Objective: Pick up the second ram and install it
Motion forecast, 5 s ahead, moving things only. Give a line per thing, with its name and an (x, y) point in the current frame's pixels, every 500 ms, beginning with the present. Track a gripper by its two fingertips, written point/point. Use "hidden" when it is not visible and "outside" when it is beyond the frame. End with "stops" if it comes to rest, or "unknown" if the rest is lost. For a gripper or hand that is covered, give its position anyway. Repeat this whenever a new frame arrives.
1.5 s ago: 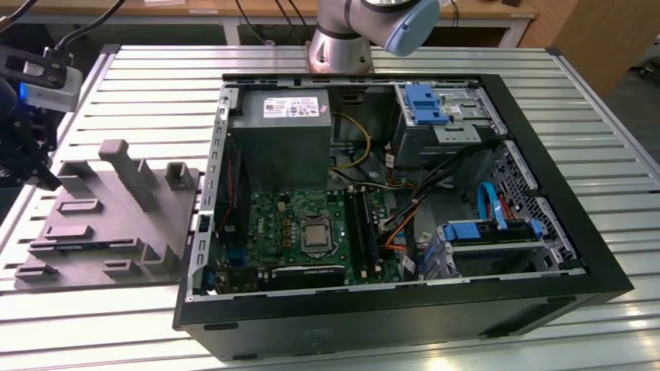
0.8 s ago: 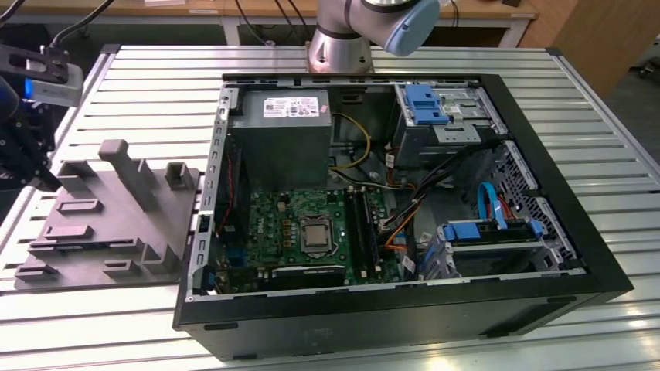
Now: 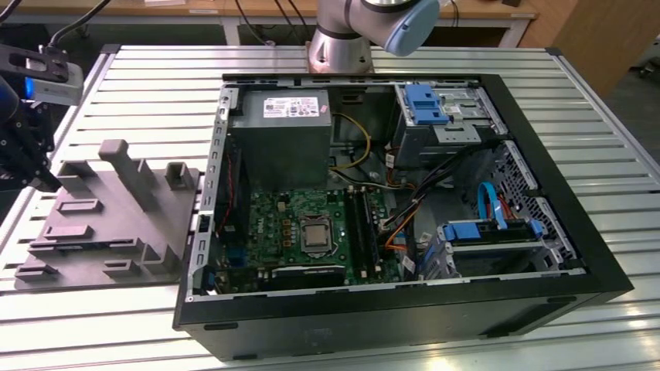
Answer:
gripper: (59, 199)/(59, 199) (59, 200)/(59, 200) (59, 203)/(58, 203) (60, 206)/(59, 206) (61, 210)/(61, 211) (62, 214)/(62, 214) (63, 217)/(63, 217) (63, 220)/(63, 220) (65, 222)/(65, 222) stops

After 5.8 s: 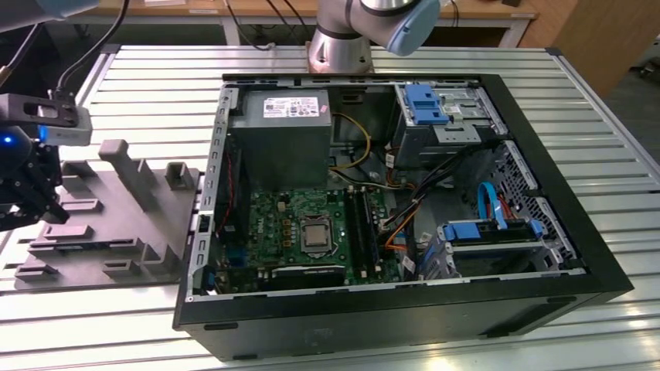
gripper: (68, 229)/(68, 229) (69, 231)/(69, 231) (70, 233)/(70, 233) (71, 234)/(70, 235) (71, 237)/(71, 237) (72, 239)/(72, 239) (73, 241)/(73, 241) (75, 242)/(75, 242) stops

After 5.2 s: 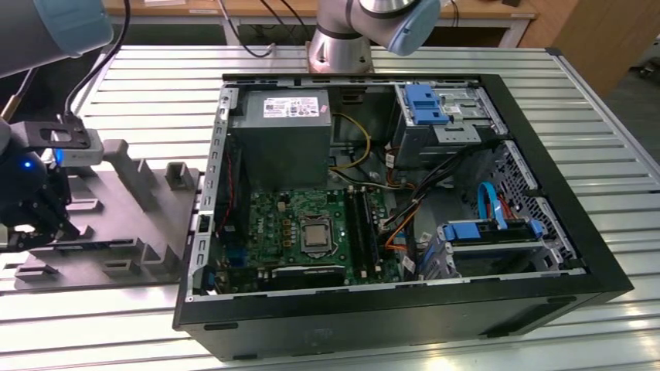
gripper: (78, 245)/(78, 246) (79, 246)/(79, 247) (80, 247)/(80, 247) (80, 247)/(80, 247) (81, 245)/(79, 249) (83, 239)/(76, 256) (83, 239)/(77, 256) stops

